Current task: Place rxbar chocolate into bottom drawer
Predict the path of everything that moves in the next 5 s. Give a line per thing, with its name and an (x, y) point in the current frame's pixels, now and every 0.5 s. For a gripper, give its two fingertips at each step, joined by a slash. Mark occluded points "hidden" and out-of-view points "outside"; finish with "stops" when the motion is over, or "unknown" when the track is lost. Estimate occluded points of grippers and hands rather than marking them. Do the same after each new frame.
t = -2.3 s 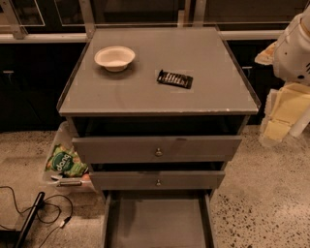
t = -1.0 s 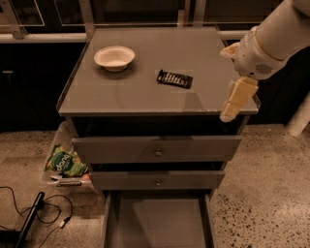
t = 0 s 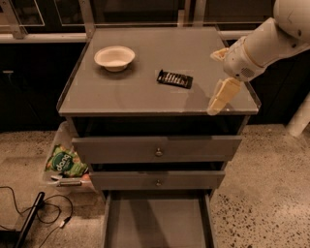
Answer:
gripper with yellow fingers: (210, 113)/(211, 56) (204, 105)/(209, 54) (199, 98)/(205, 53) (190, 93)/(195, 56) (180, 88)/(185, 58) (177, 88)/(183, 59) (175, 90)/(181, 61) (173, 91)/(179, 64) (172, 87)/(178, 65) (171, 83)/(177, 66) (172, 80)/(176, 66)

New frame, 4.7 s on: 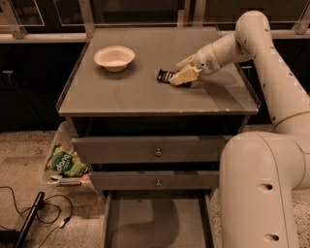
black rxbar chocolate bar: (174, 78) (175, 76) (175, 75) (174, 76) (179, 73) (180, 74) (189, 78) (205, 92) (220, 105) (216, 136) (209, 153)
gripper with yellow fingers: (171, 82)/(177, 66) (172, 79)/(176, 66) (172, 77)/(175, 65) (173, 77)/(174, 68) (177, 74)/(179, 64) (178, 75)/(179, 66) (188, 79)/(188, 69) (203, 95)/(203, 81) (218, 111)/(219, 93) (212, 142)/(214, 124) (205, 159)/(207, 142)

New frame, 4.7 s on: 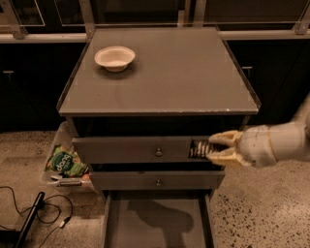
black rxbar chocolate bar: (210, 150) (208, 155) (199, 171) (187, 195) (175, 218) (176, 218) (174, 218) (171, 217) (171, 217) (170, 220) (164, 222)
gripper with yellow fingers: (207, 156)/(209, 139) (205, 161)/(206, 144) (196, 177)/(198, 161) (185, 200)/(188, 185) (173, 222)/(178, 208) (174, 223)/(178, 209) (172, 223)/(176, 210) (169, 222)/(173, 209) (168, 222)/(172, 210) (167, 224)/(170, 213) (162, 227)/(165, 216)

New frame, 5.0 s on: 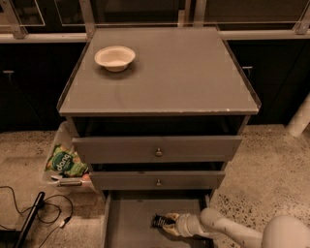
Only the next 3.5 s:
black rxbar chocolate bar: (164, 222) (163, 223) (164, 227) (164, 231) stops
gripper with yellow fingers: (162, 227)/(165, 216) (162, 227)/(165, 216) (161, 230)/(164, 219) (160, 237)/(165, 218) (161, 246)/(172, 208) (187, 246)/(196, 209) (214, 245)/(220, 209) (231, 245)/(235, 209)

